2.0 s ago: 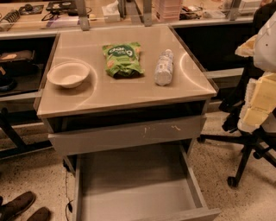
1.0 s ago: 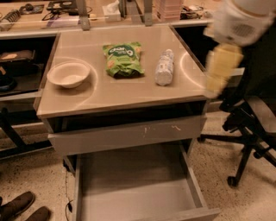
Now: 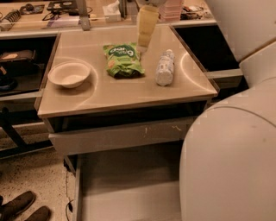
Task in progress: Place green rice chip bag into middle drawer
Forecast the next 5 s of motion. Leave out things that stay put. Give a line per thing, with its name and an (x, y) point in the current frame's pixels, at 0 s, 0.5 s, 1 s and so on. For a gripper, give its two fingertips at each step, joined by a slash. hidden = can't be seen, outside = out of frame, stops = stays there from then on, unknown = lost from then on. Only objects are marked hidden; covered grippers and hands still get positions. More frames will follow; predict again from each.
robot gripper: (141, 51)/(143, 9) (138, 50)/(140, 9) (131, 51)/(134, 13) (127, 54)/(131, 17) (125, 59)/(129, 22) (123, 63)/(127, 28) (120, 68)/(125, 32) (118, 72)/(123, 37) (117, 75)/(123, 40) (117, 78)/(123, 43) (117, 77)/(122, 48)

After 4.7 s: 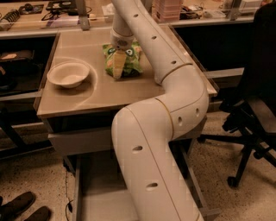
green rice chip bag: (123, 60) (123, 59) (122, 58) (120, 56) (117, 49) (115, 44) (118, 43) (119, 43) (121, 42) (125, 42) (130, 43)
robot gripper: (116, 79)/(122, 44) (117, 75)/(121, 50) (117, 72)/(121, 55) (116, 68)/(118, 58) (113, 59)/(114, 52) (111, 52)/(113, 46) (113, 49)/(115, 44) (114, 48)/(116, 43) (115, 47)/(117, 42) (118, 46)/(119, 41) (121, 48)/(123, 42)

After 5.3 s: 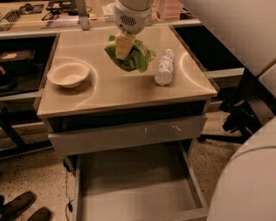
green rice chip bag: (130, 54) (132, 56) (135, 63) (135, 84) (136, 105) (135, 127) (132, 149) (133, 153) (134, 166) (135, 178) (133, 182)
robot gripper: (120, 58)/(122, 52) (122, 61)/(124, 54) (123, 68)/(125, 62) (123, 89)/(125, 82) (123, 109)/(125, 103) (121, 130)/(124, 123) (118, 151)/(121, 145) (119, 154)/(122, 148) (121, 165)/(124, 160) (124, 176)/(126, 171) (123, 180)/(125, 175)

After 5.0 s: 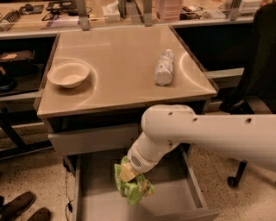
robot gripper: (123, 180)/(125, 175) (121, 180)/(123, 174) (120, 181)/(122, 176) (121, 184)/(123, 179) (122, 182)/(125, 177) (123, 178)/(126, 174) (123, 178)/(126, 174) (125, 180)/(128, 175) (125, 180)/(128, 176) (121, 181)/(131, 173) (118, 183)/(135, 170)

